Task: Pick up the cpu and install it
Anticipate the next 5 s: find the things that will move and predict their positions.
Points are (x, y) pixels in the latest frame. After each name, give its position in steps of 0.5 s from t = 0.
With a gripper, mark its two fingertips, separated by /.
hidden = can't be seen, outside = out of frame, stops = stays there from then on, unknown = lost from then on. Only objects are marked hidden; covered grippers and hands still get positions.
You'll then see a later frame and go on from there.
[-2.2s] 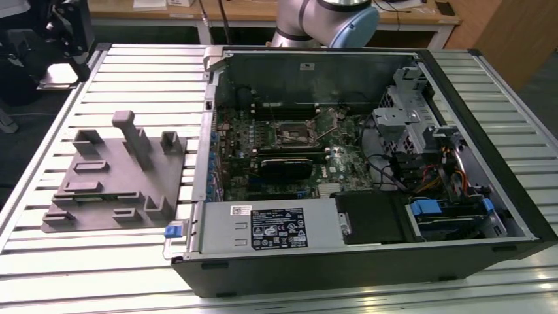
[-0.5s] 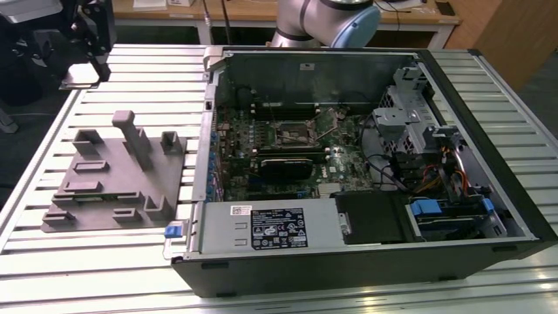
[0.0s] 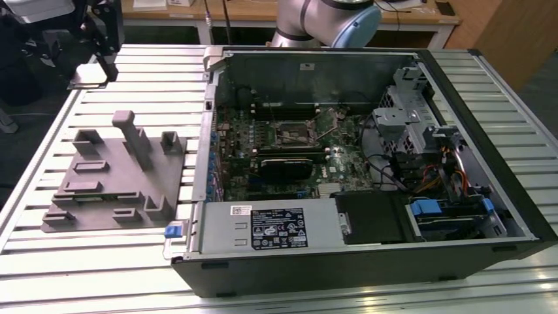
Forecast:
silver square CPU: (90, 75) (97, 75) (103, 75) (110, 75) (119, 75) (125, 75) (133, 75) (141, 75) (150, 75) (159, 75) (168, 75)
gripper: (115, 87)/(81, 88) (122, 87)/(88, 88) (129, 86)/(95, 88) (136, 86)/(102, 88) (143, 86)/(109, 88) (150, 86)/(116, 88) (158, 86)/(124, 88) (166, 86)/(132, 88) (174, 86)/(141, 88) (182, 86)/(149, 87) (191, 86)/(158, 87)

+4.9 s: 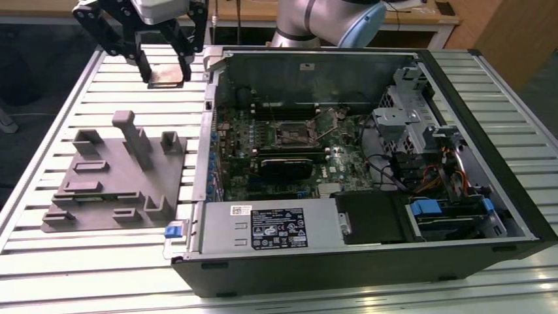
silver square CPU: (166, 75) (177, 75) (188, 75) (197, 74) (206, 74) (216, 74) (225, 74) (233, 74) (242, 74) (251, 74) (260, 76)
gripper: (189, 86)/(156, 87) (199, 85)/(166, 87) (208, 85)/(175, 87) (217, 85)/(185, 87) (226, 85)/(194, 87) (235, 85)/(202, 87) (243, 85)/(211, 87) (252, 85)/(220, 87) (261, 85)/(229, 87) (269, 85)/(238, 87) (277, 86)/(246, 87)

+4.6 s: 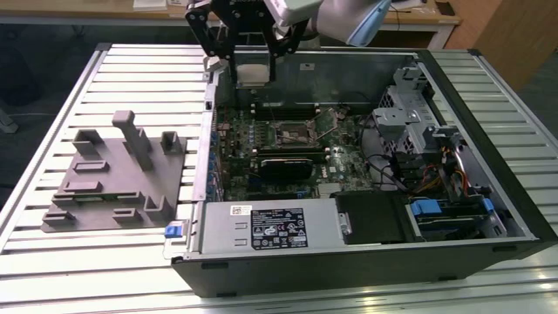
silver square CPU: (253, 74) (262, 76) (268, 79) (272, 83) (276, 88) (280, 92) (284, 97) (287, 100) (290, 103) (293, 105) (296, 108)
gripper: (271, 85)/(239, 87) (278, 86)/(247, 88) (284, 88)/(253, 90) (288, 92)/(257, 94) (291, 97)/(261, 99) (294, 101)/(265, 103) (298, 105)/(269, 107) (301, 109)/(273, 111) (304, 113)/(277, 114) (306, 116)/(279, 117) (309, 117)/(282, 118)

